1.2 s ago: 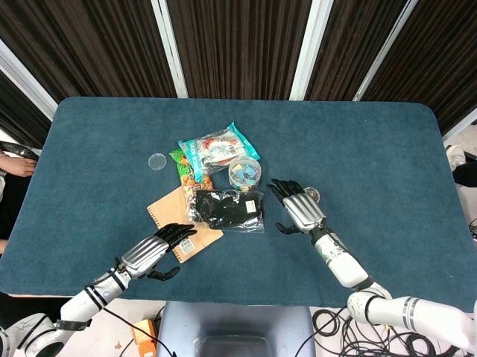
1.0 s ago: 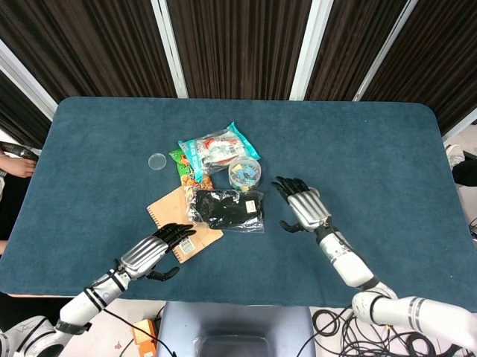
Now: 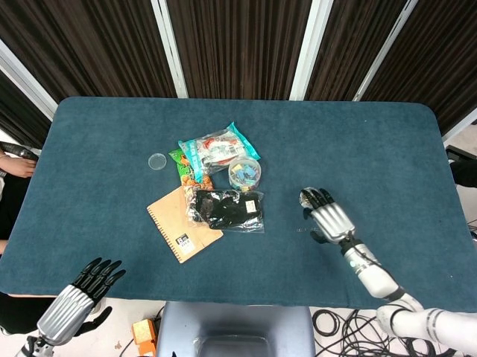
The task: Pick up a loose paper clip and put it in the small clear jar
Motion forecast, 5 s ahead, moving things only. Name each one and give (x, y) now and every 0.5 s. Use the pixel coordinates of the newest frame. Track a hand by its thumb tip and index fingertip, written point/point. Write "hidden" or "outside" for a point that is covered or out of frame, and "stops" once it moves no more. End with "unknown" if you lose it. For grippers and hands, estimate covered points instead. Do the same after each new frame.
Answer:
metal paper clip: (301, 230) (301, 230) (301, 230) (301, 230) (301, 230) hidden hidden hidden hidden hidden (307, 198)
left robot hand: (110, 308)/(125, 271) (104, 309)/(118, 273) (100, 311)/(113, 274) (96, 310)/(109, 273) (95, 311)/(107, 274) (94, 311)/(106, 274) (94, 312)/(106, 274) (94, 312)/(106, 274) (93, 311)/(104, 273) (96, 306)/(107, 268) (95, 304)/(105, 266)
right robot hand: (312, 233)/(305, 216) (305, 235)/(299, 221) (303, 234)/(298, 223) (302, 231)/(298, 224) (303, 231)/(299, 224) (303, 229)/(299, 224) (302, 229)/(299, 224) (302, 229)/(298, 224) (302, 216)/(299, 205) (308, 194)/(305, 183) (311, 197)/(307, 183)

